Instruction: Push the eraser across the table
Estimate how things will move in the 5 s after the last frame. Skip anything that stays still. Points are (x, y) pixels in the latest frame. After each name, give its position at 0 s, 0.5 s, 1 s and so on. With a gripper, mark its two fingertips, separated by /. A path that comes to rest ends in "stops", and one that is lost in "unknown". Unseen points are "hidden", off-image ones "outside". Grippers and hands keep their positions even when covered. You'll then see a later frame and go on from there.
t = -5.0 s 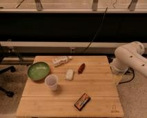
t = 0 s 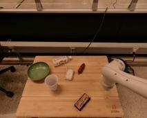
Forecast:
robot's right gripper: (105, 99)/(99, 82) (104, 99)/(98, 83) (103, 100)/(97, 84) (102, 101)/(96, 85) (102, 101)/(96, 85) (101, 102)/(95, 86) (100, 102)/(94, 87) (100, 103)/(93, 87) (100, 104)/(93, 88) (100, 109)/(93, 93) (96, 106)/(93, 100)

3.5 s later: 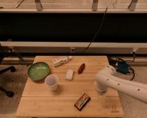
black eraser with orange label: (82, 102) (82, 102) (82, 102) (82, 102) (82, 102) (81, 101) (80, 101) (80, 101) (79, 101) (78, 101) (77, 101)
robot's right gripper: (100, 103)/(93, 87) (100, 104)/(93, 88) (100, 109)/(93, 93) (96, 106)/(93, 100) (93, 105)/(93, 104) (90, 106)/(90, 105) (88, 106)/(87, 105) (86, 102)/(86, 101) (85, 101)/(84, 100) (82, 100)/(81, 99) (80, 99)/(80, 98)

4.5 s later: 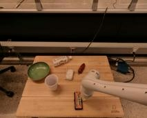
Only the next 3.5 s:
black eraser with orange label: (78, 101) (77, 101) (76, 101) (75, 102) (72, 104) (68, 106) (65, 109) (63, 110)
robot's right gripper: (82, 100)/(81, 99) (80, 99)/(80, 98) (79, 99)/(79, 98) (78, 101)/(78, 100) (75, 103)/(74, 102) (74, 104)/(73, 103) (68, 108)/(67, 107) (66, 109)/(66, 108)

